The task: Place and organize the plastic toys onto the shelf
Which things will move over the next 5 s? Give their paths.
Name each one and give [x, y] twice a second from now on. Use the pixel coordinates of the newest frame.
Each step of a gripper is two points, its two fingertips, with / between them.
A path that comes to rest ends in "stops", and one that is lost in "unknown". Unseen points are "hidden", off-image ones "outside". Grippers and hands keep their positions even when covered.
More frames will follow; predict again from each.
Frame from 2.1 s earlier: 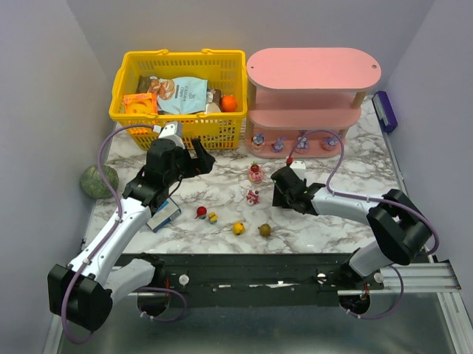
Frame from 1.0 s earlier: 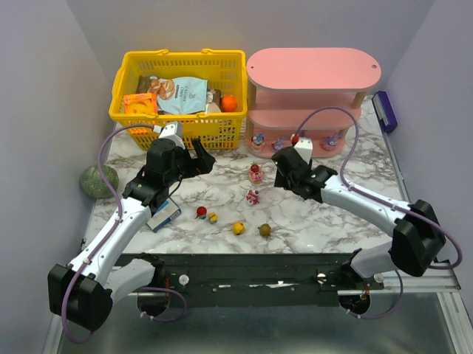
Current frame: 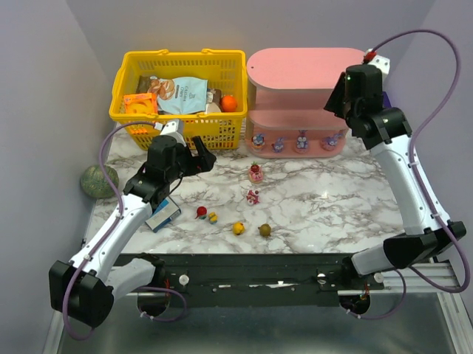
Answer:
robot's right gripper: [332, 100]/[349, 106] [344, 73]/[361, 78] [340, 78]/[357, 81] [341, 76]/[358, 79] [339, 75]/[360, 80] [336, 74]/[364, 80] [338, 91]/[364, 97] [269, 171]/[290, 168] [244, 191]/[266, 198] [244, 200]/[263, 208] [244, 196]/[259, 203]

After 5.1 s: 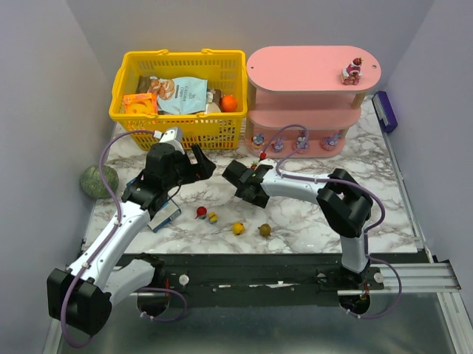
robot's right gripper: [245, 195]/[260, 202] [248, 195]/[259, 198] [254, 183]/[267, 184] [262, 142]/[277, 143] [293, 86]/[309, 88] [307, 80]/[322, 81] [307, 81]/[321, 82] [307, 77]/[322, 79] [307, 75]/[322, 77] [305, 74]/[323, 76] [302, 74]/[326, 76]

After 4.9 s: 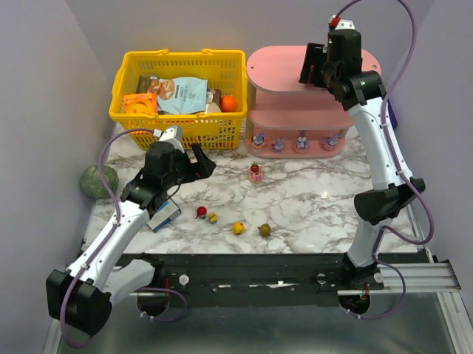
pink strawberry cupcake toy: [256, 173] [256, 173] [256, 173] [256, 173] [256, 173] hidden hidden hidden [269, 111] [268, 75] hidden
robot's right gripper: [303, 73]/[325, 76] [306, 68]/[331, 69] [277, 140]/[296, 131] [247, 178]/[264, 172] [247, 182]/[263, 179] [248, 179]/[262, 177] [249, 177]/[260, 175] [255, 163]/[268, 162] [263, 113]/[278, 112] [262, 81]/[278, 81] [265, 77]/[280, 78]

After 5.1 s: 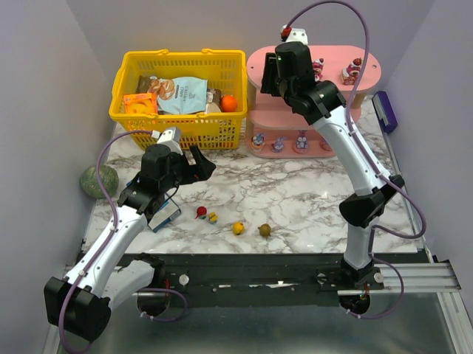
robot's right gripper: [264, 81]/[279, 81] [266, 80]/[281, 81] [266, 76]/[281, 78] [263, 74]/[282, 77] [266, 72]/[288, 74] [276, 117]/[296, 115] [264, 208]/[278, 202] [232, 236]/[242, 223] [229, 236]/[239, 223] [232, 234]/[239, 227] [233, 218]/[241, 212]

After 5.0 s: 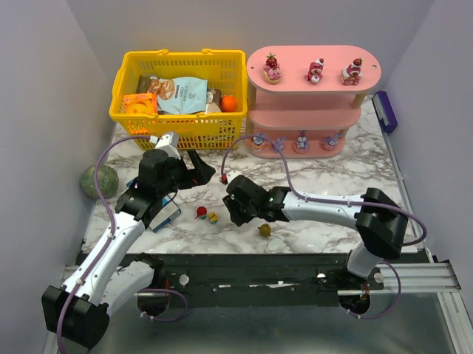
robot's right gripper: [233, 218]/[241, 212] [278, 161]/[288, 160] [297, 131]/[308, 130] [286, 122]/[296, 121] [272, 123]/[282, 123] [263, 122]/[273, 122] [263, 121]/[273, 121] [263, 119]/[273, 120] [264, 117]/[274, 118] stops

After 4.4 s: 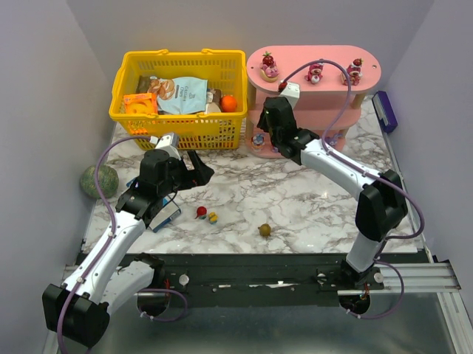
robot's right gripper: [264, 115]/[274, 118] [264, 114]/[274, 117] [264, 113]/[274, 115] [263, 112]/[272, 114] [260, 111]/[269, 113] [259, 111]/[269, 112] [258, 111]/[270, 113] [257, 111]/[272, 114] [258, 113]/[275, 115] [263, 113]/[281, 116] [273, 134]/[291, 135]

